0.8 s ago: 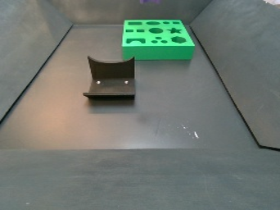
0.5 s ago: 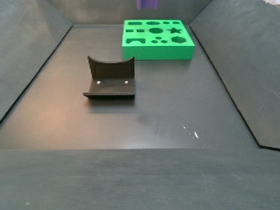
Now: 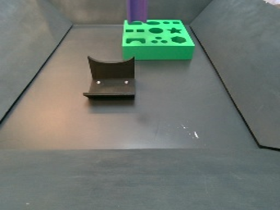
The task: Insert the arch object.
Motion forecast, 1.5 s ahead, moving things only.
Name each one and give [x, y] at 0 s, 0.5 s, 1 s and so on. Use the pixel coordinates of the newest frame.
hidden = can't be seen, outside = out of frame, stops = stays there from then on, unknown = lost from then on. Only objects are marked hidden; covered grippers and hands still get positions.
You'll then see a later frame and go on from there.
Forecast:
purple arch piece: [137, 11] [136, 17] [136, 20] [135, 21]

